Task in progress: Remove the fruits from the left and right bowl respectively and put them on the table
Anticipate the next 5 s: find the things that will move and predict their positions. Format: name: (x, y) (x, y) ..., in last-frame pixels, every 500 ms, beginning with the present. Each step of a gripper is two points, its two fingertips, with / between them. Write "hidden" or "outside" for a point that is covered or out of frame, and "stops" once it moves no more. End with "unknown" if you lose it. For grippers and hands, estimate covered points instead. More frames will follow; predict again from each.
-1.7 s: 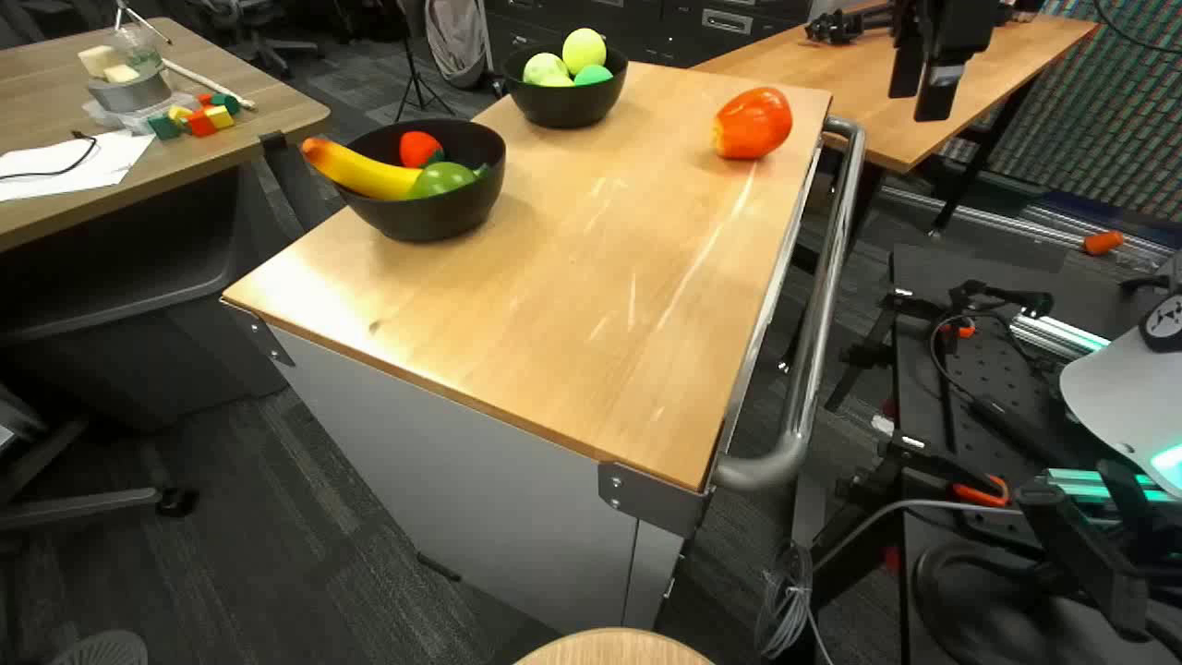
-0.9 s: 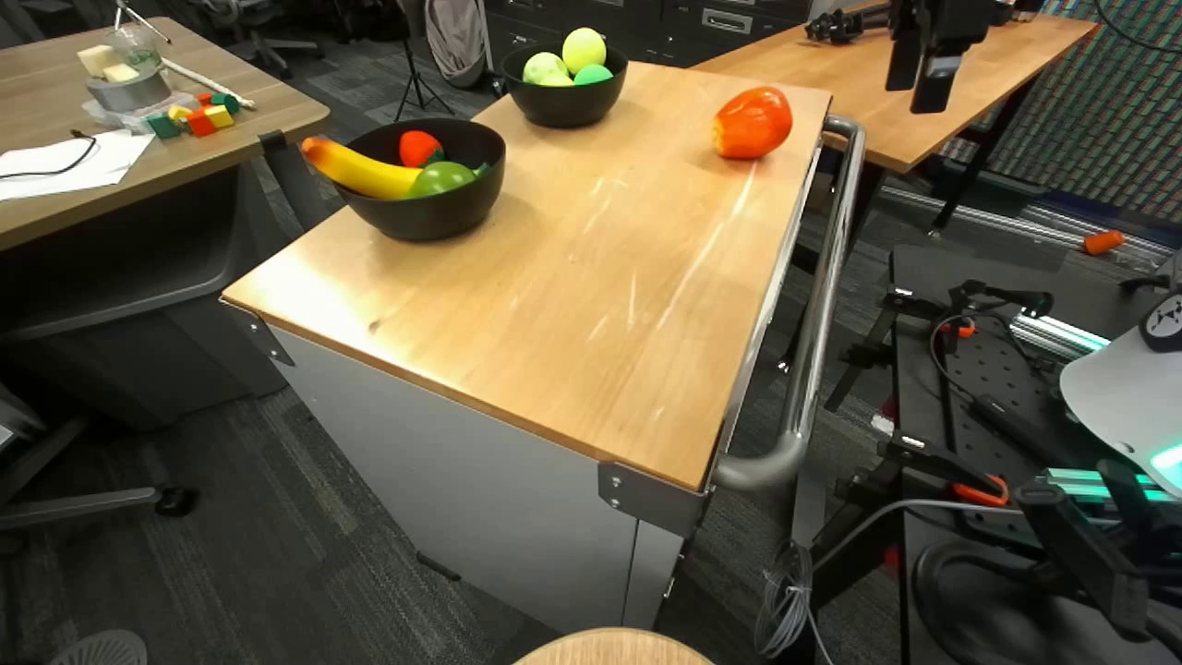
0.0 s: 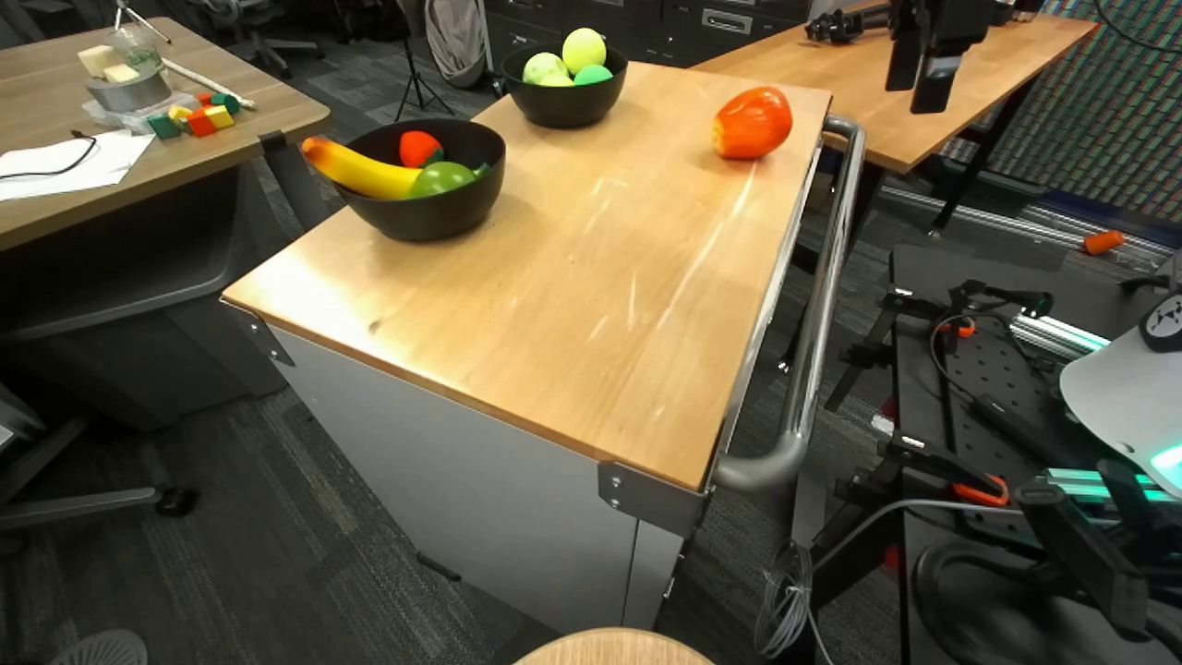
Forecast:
gripper: (897, 91)/(924, 113) (813, 39)/(833, 77) (737, 44)/(740, 91) (661, 1)/(661, 51) (477, 46)/(491, 98) (418, 61)/(433, 114) (379, 74)/(398, 130) (344, 115)/(364, 169) (316, 151)/(331, 185) (314, 161)/(324, 180) (245, 73)/(265, 97)

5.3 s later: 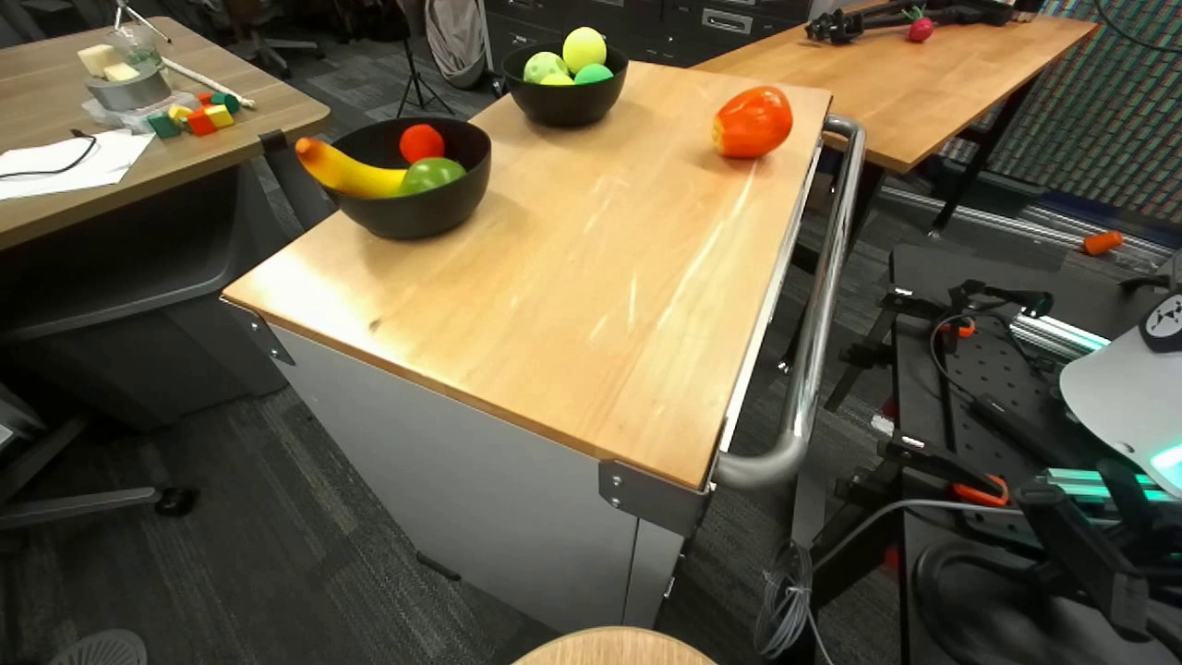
yellow banana: (375, 175) (378, 177) (379, 177) (379, 177) (379, 177) (379, 177) (379, 177) (373, 177) (369, 163) (369, 137) (422, 78)
red strawberry: (421, 146) (386, 158) (386, 159) (387, 159) (388, 159) (388, 159) (388, 159) (385, 164) (385, 169) (391, 172) (402, 173)
gripper: outside/(244, 14) (266, 3)/(314, 42) outside/(323, 60) outside/(386, 40) (331, 26)/(373, 82) (334, 101)/(381, 152) (336, 119)/(377, 168) (326, 159)/(360, 201) (344, 195)/(360, 215) (338, 159)/(358, 180) (359, 76)/(388, 96)

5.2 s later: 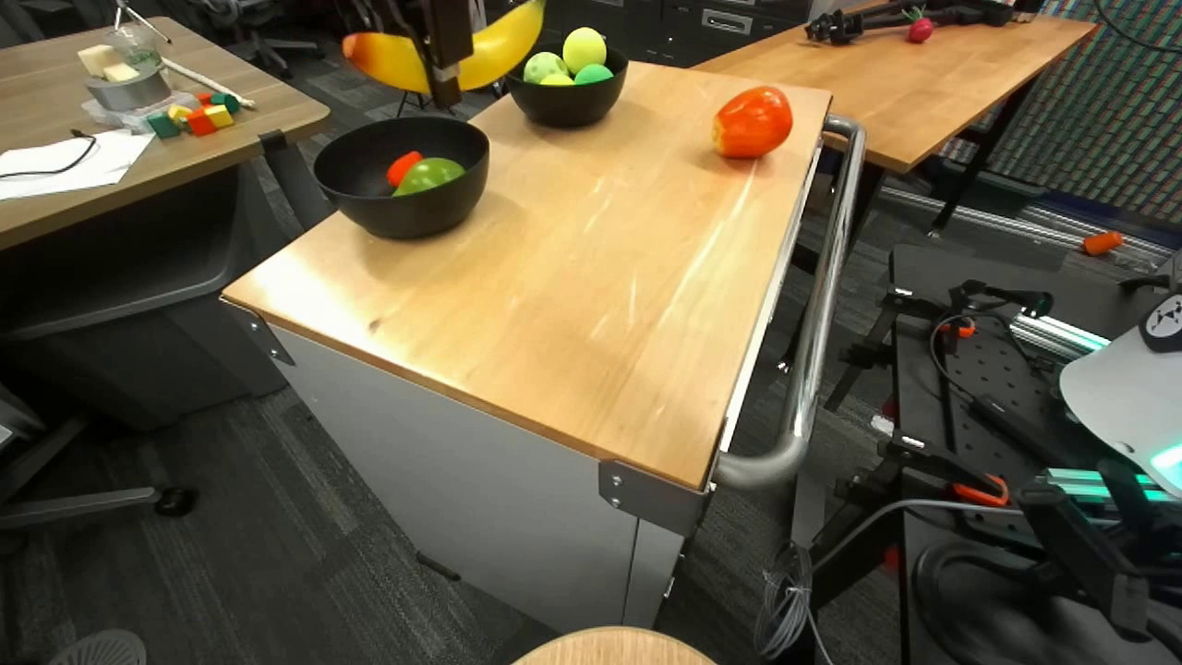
yellow banana: (445, 54) (533, 177) (550, 257) (560, 294) (563, 308) stops
red strawberry: (406, 174) (382, 186) (373, 190) (384, 185) (386, 182) (384, 181) (384, 181) (383, 181) (379, 177) (373, 175) (369, 166)
gripper: (425, 91)/(452, 107) (512, 205)/(531, 225) (518, 281)/(535, 307) (478, 204)/(517, 263) outside/(461, 57) (458, 1)/(469, 77) (431, 13)/(432, 86) (405, 101)/(396, 161) (381, 131)/(368, 185) (384, 155)/(374, 206) (379, 166)/(374, 194)

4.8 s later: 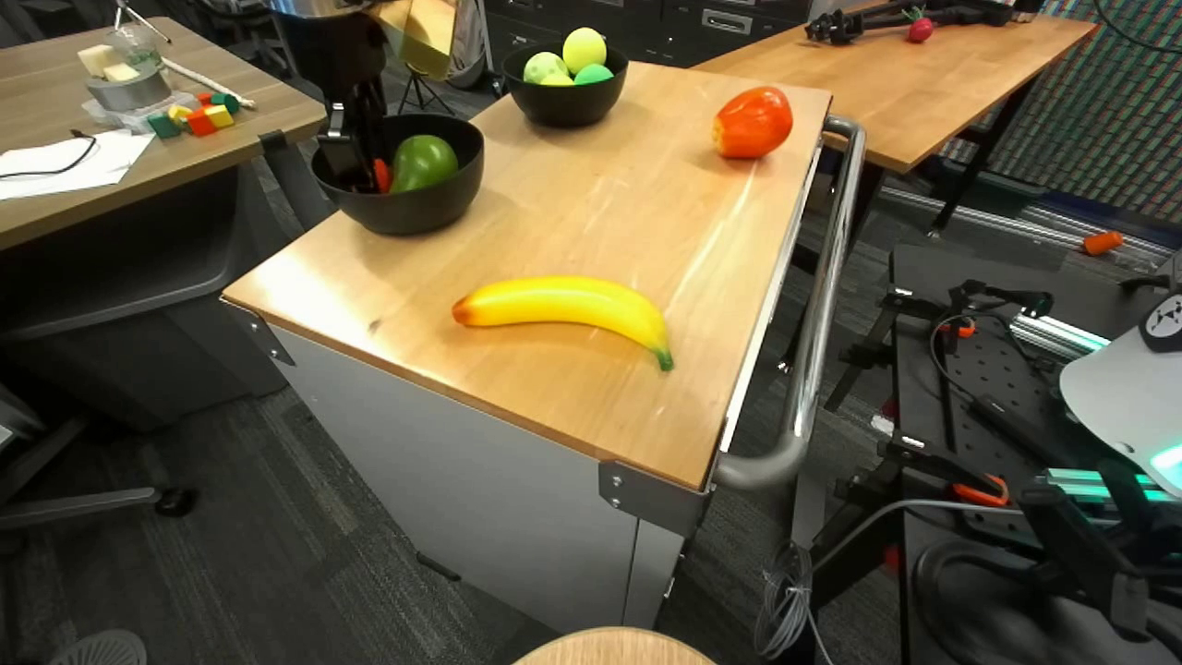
red strawberry: (369, 177) (368, 150) (384, 36) (509, 135) (577, 194) (609, 217) (641, 240) stops
gripper: (380, 164)/(373, 200) (374, 137)/(370, 166) outside/(375, 35) (506, 92)/(508, 136) (632, 214)/(640, 253) (616, 119)/(636, 201) outside/(486, 14) outside/(440, 77) (395, 116)/(446, 187) (395, 21)/(454, 75) (402, 60)/(459, 110)

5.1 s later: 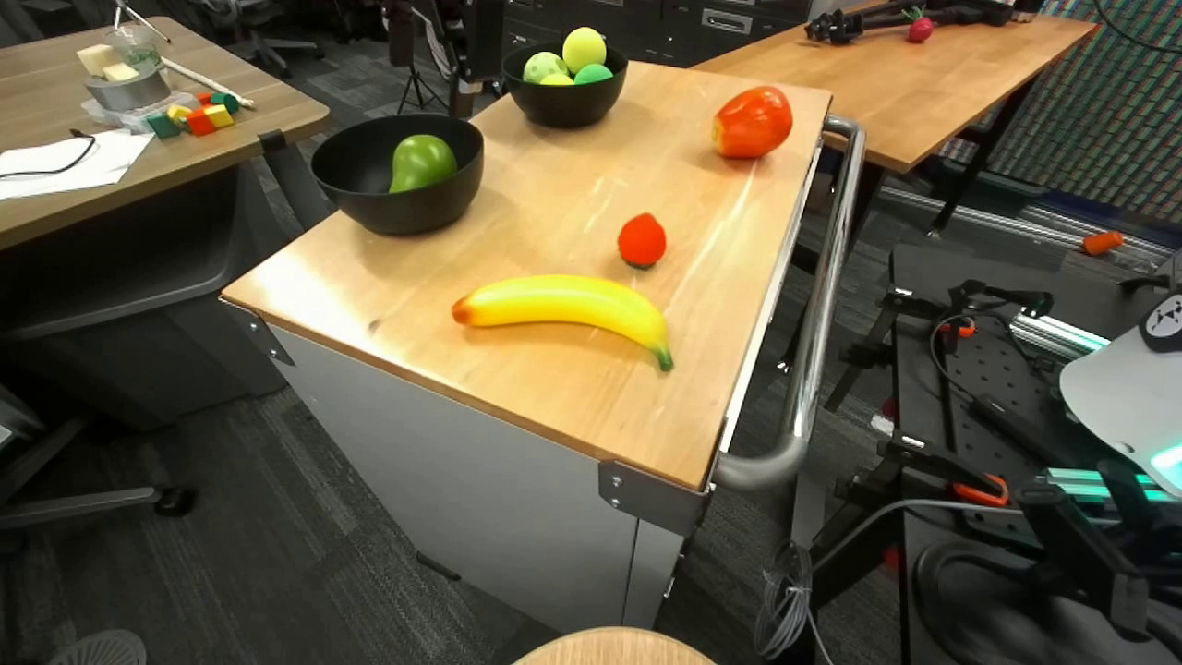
dark green pear: (423, 168) (423, 168) (427, 172) (436, 177) (458, 169) (485, 155) (512, 140) (565, 202) (590, 243) (593, 255) (597, 259)
gripper: (403, 68)/(459, 116) (394, 108)/(445, 152) (415, 156)/(464, 192) (435, 185)/(473, 209) (407, 146)/(450, 174) (386, 6)/(433, 53) (507, 106)/(535, 160) (574, 186)/(598, 239) (590, 236)/(616, 284) (571, 169)/(619, 235) outside/(578, 6)

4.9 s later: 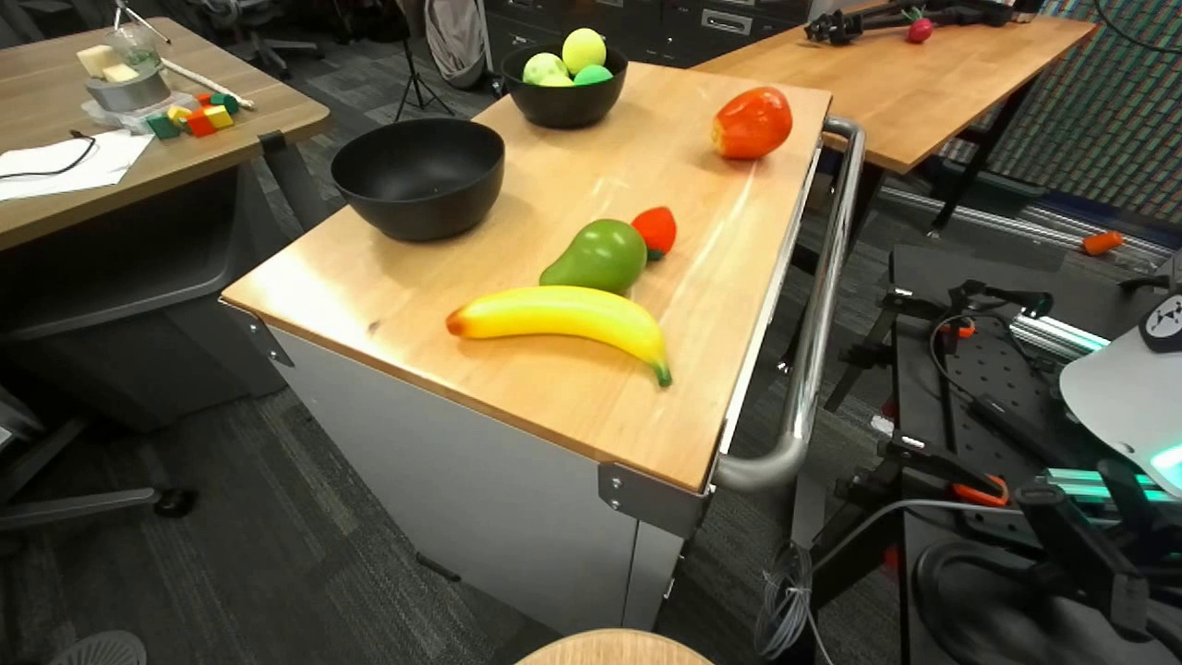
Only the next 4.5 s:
gripper: outside/(577, 8) outside/(583, 37) outside outside outside outside/(602, 42) outside/(595, 45) (586, 3)/(593, 57) (590, 31)/(592, 57) (592, 49)/(593, 58)

